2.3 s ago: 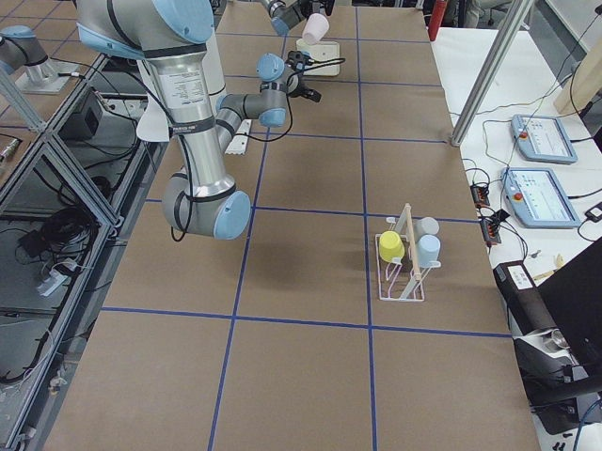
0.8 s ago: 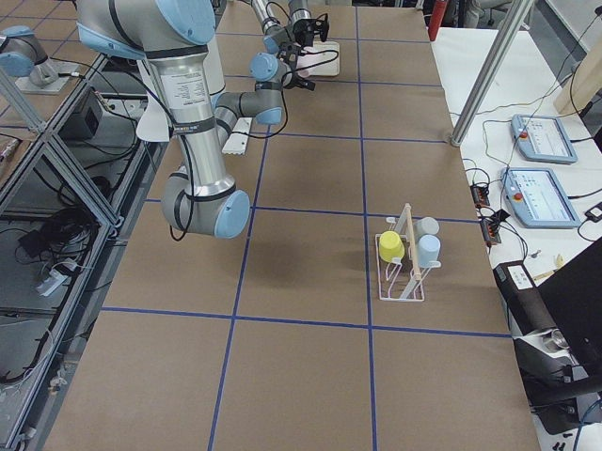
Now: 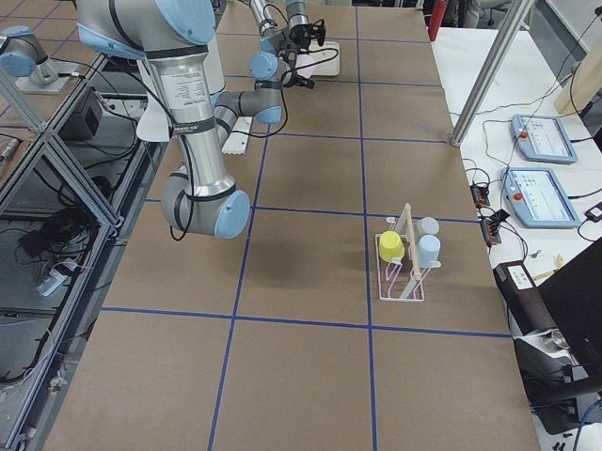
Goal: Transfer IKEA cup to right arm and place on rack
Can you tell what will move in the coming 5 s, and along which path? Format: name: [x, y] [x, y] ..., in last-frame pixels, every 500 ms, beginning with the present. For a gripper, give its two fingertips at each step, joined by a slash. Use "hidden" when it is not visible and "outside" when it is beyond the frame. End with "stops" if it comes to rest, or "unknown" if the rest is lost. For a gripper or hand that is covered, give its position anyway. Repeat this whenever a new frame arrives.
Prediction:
robot's left gripper: [307, 72]/[307, 72] [305, 74]/[305, 74] [304, 75]/[304, 74] [304, 75]/[304, 74] [304, 75]/[304, 74] [304, 75]/[304, 74] [304, 74]/[304, 74] [304, 74]/[304, 74] [304, 74]/[304, 73] [304, 73]/[304, 72] [303, 75]/[304, 60]

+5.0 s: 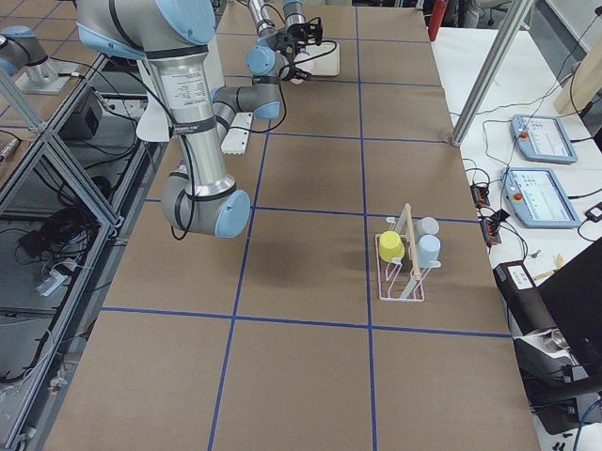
pink cup: [295, 71] [296, 70] [313, 85] [333, 102] [353, 120] [382, 154] [412, 188] [426, 214] [435, 238] [441, 258] [438, 261]
robot's left gripper: [303, 75]/[304, 61] [310, 72]/[311, 56] [321, 59]/[320, 46] [326, 44]/[322, 35] stops
robot's right gripper: [291, 72]/[307, 77] [292, 70]/[307, 74] [300, 76]/[316, 81] [321, 93]/[337, 100] [340, 122]/[358, 125] [361, 157]/[384, 153] [400, 194]/[423, 184] [433, 239]/[455, 227] [438, 262]/[459, 251] [432, 264]/[453, 253] [431, 267]/[451, 256]

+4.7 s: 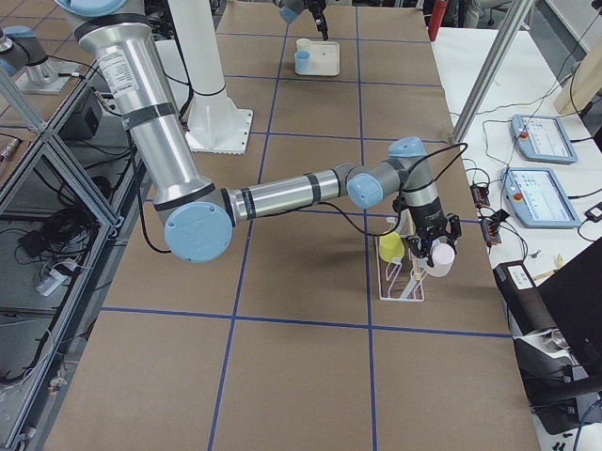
pink cup: [439, 259] [438, 262] [436, 265] [435, 267] [435, 268] [435, 272] stops
robot's left gripper: [326, 41]/[321, 32] [326, 40]/[321, 32] [326, 40]/[321, 32] [326, 40]/[321, 32] [326, 41]/[321, 32] [326, 41]/[321, 32] [326, 41]/[320, 33] [329, 35]/[322, 30] [327, 22]/[318, 23] [323, 17]/[315, 22] [315, 32]/[309, 37]
robot's right gripper: [432, 266]/[452, 254] [431, 268]/[450, 257] [429, 271]/[448, 260] [427, 272]/[446, 261] [427, 272]/[446, 261] [423, 271]/[450, 256] [424, 251]/[451, 235] [398, 224]/[428, 212] [365, 196]/[394, 196] [337, 161]/[360, 168] [328, 151]/[351, 159]

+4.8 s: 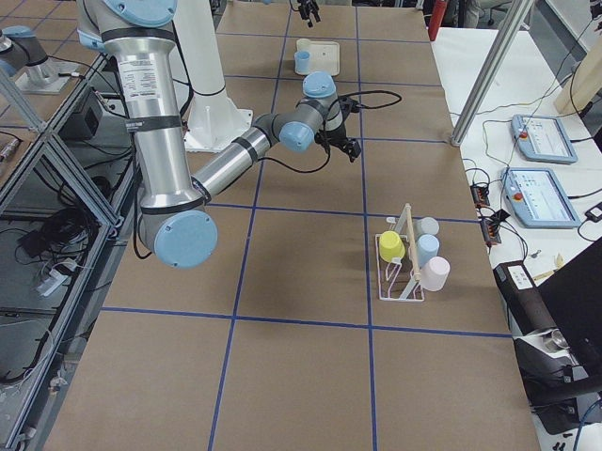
cream cup: [304, 47] [304, 47] [304, 47] [305, 46] [306, 42] [307, 38] [308, 35] [310, 37] [311, 39] [308, 45] [300, 54]
robot's left gripper: [319, 25]/[311, 30] [312, 37]/[306, 42] [312, 41]/[308, 44] [310, 43]/[310, 43] [312, 40]/[312, 40] [316, 35]/[315, 35] [312, 32]/[312, 32] [316, 31]/[316, 31] [317, 37]/[317, 36] [310, 51]/[310, 51] [303, 59]/[303, 59]
robot's right gripper: [329, 152]/[352, 160] [328, 150]/[351, 158] [328, 150]/[351, 158] [328, 150]/[351, 158] [328, 148]/[351, 156] [325, 140]/[348, 148] [315, 126]/[337, 134] [306, 110]/[327, 117] [291, 97]/[312, 103] [284, 84]/[305, 89] [283, 78]/[304, 84]

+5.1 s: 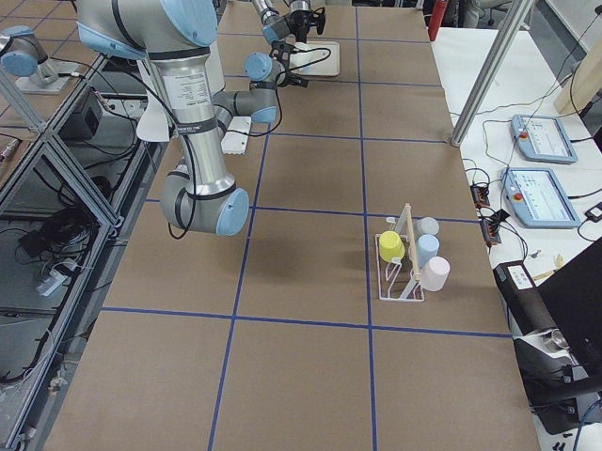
cream cup: [298, 55] [296, 62] [294, 69] [294, 69] [294, 69] [301, 74] [320, 92] [343, 121] [362, 156] [373, 180] [381, 196]
robot's left gripper: [302, 60]/[303, 60] [301, 67]/[301, 66] [300, 69]/[300, 68] [299, 69]/[300, 68] [301, 70]/[302, 58] [314, 62]/[314, 51] [326, 48]/[323, 40] [330, 41]/[325, 35] stops
robot's right gripper: [283, 78]/[304, 84] [282, 74]/[303, 80] [283, 72]/[304, 78] [287, 71]/[302, 75] [287, 72]/[303, 76] [290, 75]/[305, 79] [308, 96]/[324, 101] [332, 125]/[348, 131] [351, 161]/[372, 159] [367, 189]/[389, 181] [369, 201]/[390, 194]

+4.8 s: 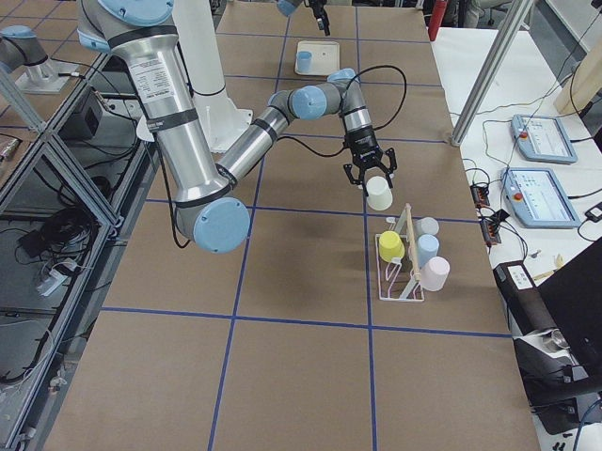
cream cup: [379, 193] [383, 202] [386, 210] [386, 216] [387, 223] [387, 227] stops
robot's left gripper: [328, 37]/[323, 31] [328, 37]/[323, 31] [328, 37]/[322, 31] [328, 37]/[322, 31] [328, 37]/[322, 32] [327, 37]/[322, 32] [325, 34]/[317, 33] [320, 33]/[313, 37] [312, 48]/[307, 52] [308, 56]/[303, 60] [309, 58]/[308, 58]
robot's right gripper: [368, 197]/[390, 189] [373, 209]/[394, 202] [378, 213]/[398, 205] [380, 220]/[400, 212] [378, 223]/[402, 214] [378, 216]/[405, 205] [368, 189]/[395, 181] [348, 162]/[372, 163] [337, 143]/[357, 149] stops

